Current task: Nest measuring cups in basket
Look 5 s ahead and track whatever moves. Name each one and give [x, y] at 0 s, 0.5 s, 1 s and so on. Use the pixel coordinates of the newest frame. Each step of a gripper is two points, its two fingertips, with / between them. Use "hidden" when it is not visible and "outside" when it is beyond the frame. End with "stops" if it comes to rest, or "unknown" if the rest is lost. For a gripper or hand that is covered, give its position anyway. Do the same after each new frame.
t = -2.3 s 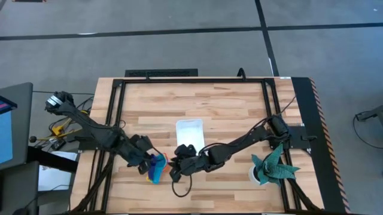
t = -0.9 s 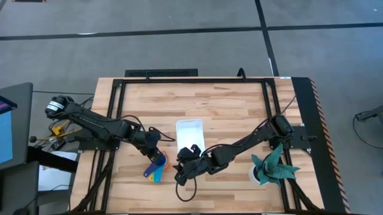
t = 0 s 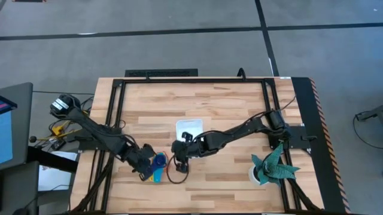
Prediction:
dark blue measuring cup: [156, 165] [160, 167] [160, 167] [162, 167] [165, 166] [165, 166] [165, 166] [165, 166] [165, 166] [165, 167] [165, 169]
green measuring cup: [158, 165] [159, 166] [160, 166] [162, 166] [165, 165] stops
yellow measuring cup: [157, 165] [158, 165] [159, 165] [161, 165] [164, 165] stops
orange-red measuring cup: [158, 164] [159, 164] [160, 165] [161, 165] [164, 165] [164, 165] stops
robot's left gripper: [148, 167]/[148, 167] [152, 176]/[152, 176] [151, 170]/[151, 170] [158, 177]/[158, 177] [165, 179]/[165, 179] [168, 179]/[168, 179] [157, 166]/[157, 166] [148, 135]/[148, 135] [146, 125]/[146, 125] stops
robot's right gripper: [173, 156]/[174, 151] [172, 170]/[172, 165] [169, 168]/[171, 164] [173, 175]/[174, 170] [172, 170]/[173, 165] [172, 172]/[173, 167] [170, 158]/[172, 151] [162, 150]/[165, 141] [162, 155]/[164, 145] [161, 157]/[162, 145] [159, 157]/[162, 145]

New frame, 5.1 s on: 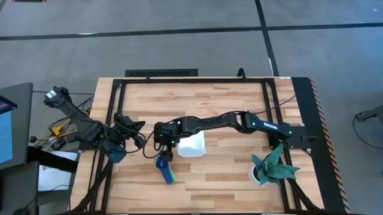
dark blue measuring cup: [165, 170] [165, 171] [165, 173] [165, 172] [165, 172] [165, 174] [167, 173] [171, 168] [173, 158] [186, 148] [190, 139]
light blue measuring cup: [165, 169] [165, 171] [165, 172] [165, 172] [165, 171] [165, 174] [167, 173] [172, 167] [174, 157] [186, 147] [191, 138]
green measuring cup: [165, 168] [165, 170] [165, 171] [165, 171] [165, 171] [166, 173] [168, 172] [172, 167] [174, 157] [186, 147] [191, 138]
yellow measuring cup: [165, 168] [165, 169] [165, 171] [165, 171] [165, 171] [165, 173] [167, 172] [171, 167] [173, 157] [186, 147] [190, 138]
orange-red measuring cup: [165, 168] [165, 169] [165, 171] [165, 171] [165, 171] [165, 173] [166, 172] [171, 167] [172, 157] [185, 147] [190, 139]
robot's right gripper: [160, 158]/[162, 146] [160, 162]/[162, 150] [160, 166]/[161, 154] [161, 165]/[162, 155] [162, 165]/[163, 156] [163, 167]/[163, 161] [164, 164]/[164, 160] [166, 161]/[166, 158] [166, 151]/[166, 147] [180, 138]/[180, 134] [191, 124]/[192, 121]

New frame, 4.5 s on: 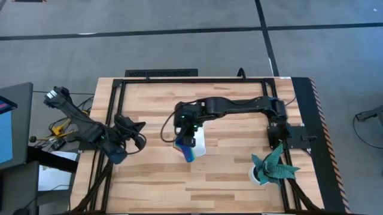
dark blue measuring cup: [186, 148] [190, 139] stops
light blue measuring cup: [186, 147] [191, 138] stops
green measuring cup: [186, 147] [191, 138] stops
yellow measuring cup: [186, 147] [190, 138] stops
orange-red measuring cup: [185, 147] [190, 139] [192, 135] stops
robot's left gripper: [147, 123]/[147, 123] [149, 124]/[149, 124] [149, 122]/[149, 122] [149, 121]/[149, 121] [149, 121]/[149, 121] [149, 122]/[149, 122] [154, 125]/[154, 125] [157, 112]/[157, 112] [164, 113]/[164, 113] [151, 113]/[151, 113] [147, 115]/[147, 115]
robot's right gripper: [180, 138]/[180, 134] [191, 124]/[192, 121] [191, 127]/[192, 124] [191, 128]/[192, 126] [190, 130]/[193, 124] [192, 126]/[196, 118] [204, 123]/[207, 114] [225, 126]/[225, 119] [237, 117]/[237, 117] [239, 119]/[239, 119] [239, 122]/[239, 122]

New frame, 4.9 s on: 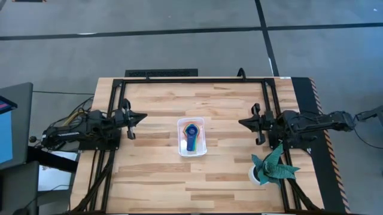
robot's left gripper: [147, 115]/[147, 115] [148, 116]/[148, 116] [149, 118]/[149, 118] [151, 123]/[151, 123] stops

